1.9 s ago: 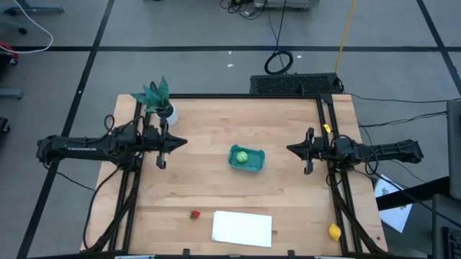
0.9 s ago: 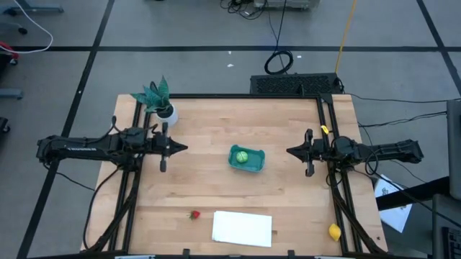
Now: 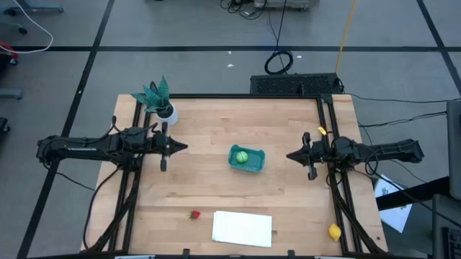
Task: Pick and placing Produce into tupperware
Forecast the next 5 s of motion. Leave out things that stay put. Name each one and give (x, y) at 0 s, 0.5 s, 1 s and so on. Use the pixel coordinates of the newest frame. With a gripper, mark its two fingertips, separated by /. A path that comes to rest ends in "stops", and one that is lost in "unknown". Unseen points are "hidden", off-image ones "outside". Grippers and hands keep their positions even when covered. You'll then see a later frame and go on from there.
robot's right gripper: (287, 155)/(287, 155) (281, 161)/(281, 161) (278, 161)/(278, 161) (280, 170)/(280, 170) (289, 188)/(289, 188) (306, 202)/(306, 202) (317, 211)/(317, 211) (331, 219)/(331, 219) (332, 223)/(332, 223) (327, 223)/(327, 223) (322, 223)/(322, 223)

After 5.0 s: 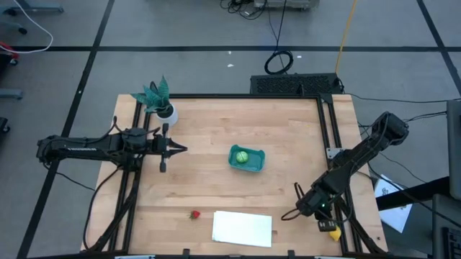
robot's left gripper: (188, 148)/(188, 150) (188, 148)/(188, 150) (188, 147)/(188, 149) (188, 145)/(188, 146) (188, 140)/(188, 142) (188, 138)/(189, 139) (195, 141)/(195, 142) stops
robot's right gripper: (322, 223)/(322, 223) (329, 222)/(329, 222) (328, 222)/(328, 222) (329, 223)/(329, 223) (325, 229)/(325, 229) (326, 231)/(326, 231) (333, 234)/(327, 231) (336, 234)/(320, 228) (337, 235)/(321, 229) (340, 236)/(324, 230) (344, 238)/(328, 232)

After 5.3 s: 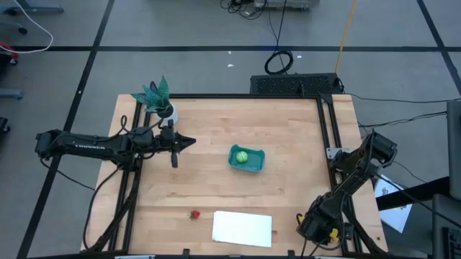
yellow lemon: (335, 233) (335, 233) (335, 233) (334, 235) (333, 237) (332, 238) (331, 239) (333, 242) (336, 245) (335, 245) (327, 238)
robot's right gripper: (347, 236)/(331, 231) (347, 233)/(331, 228) (350, 234)/(334, 229) (356, 238)/(341, 232) (354, 242)/(340, 238) (353, 248)/(340, 246) (337, 258)/(324, 252) (346, 257)/(333, 252) (344, 255)/(334, 251) (343, 254)/(334, 250) (334, 243)/(325, 239)

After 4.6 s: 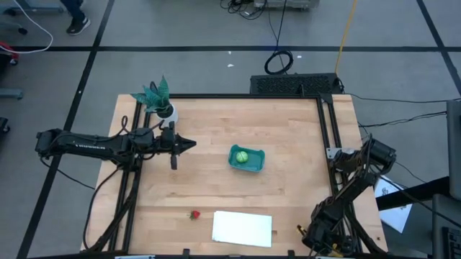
yellow lemon: (335, 245) (325, 236) (306, 224) (288, 210) (272, 193) (261, 168) (252, 144) (253, 125) (254, 109) (255, 112) (257, 114)
robot's right gripper: (343, 254)/(334, 250) (329, 241)/(320, 236) (307, 230)/(300, 223) (285, 214)/(279, 205) (275, 206)/(270, 197) (261, 179)/(259, 169) (253, 150)/(253, 140) (253, 126)/(255, 117) (255, 114)/(257, 105) (255, 115)/(257, 106) (256, 119)/(258, 111)

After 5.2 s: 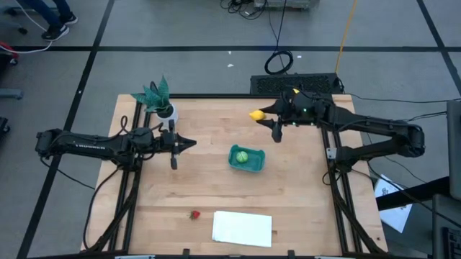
yellow lemon: (257, 115) (256, 118) (255, 125) (253, 133) (253, 136) (254, 137) (253, 140) (255, 146) (253, 148) (252, 149) (253, 153)
robot's right gripper: (258, 119)/(260, 111) (255, 122)/(257, 114) (257, 126)/(259, 118) (253, 138)/(253, 130) (255, 141)/(255, 133) (255, 142)/(254, 134) (256, 145)/(254, 138) (257, 152)/(253, 145) (256, 150)/(251, 144) (255, 152)/(250, 146) (258, 155)/(252, 150)

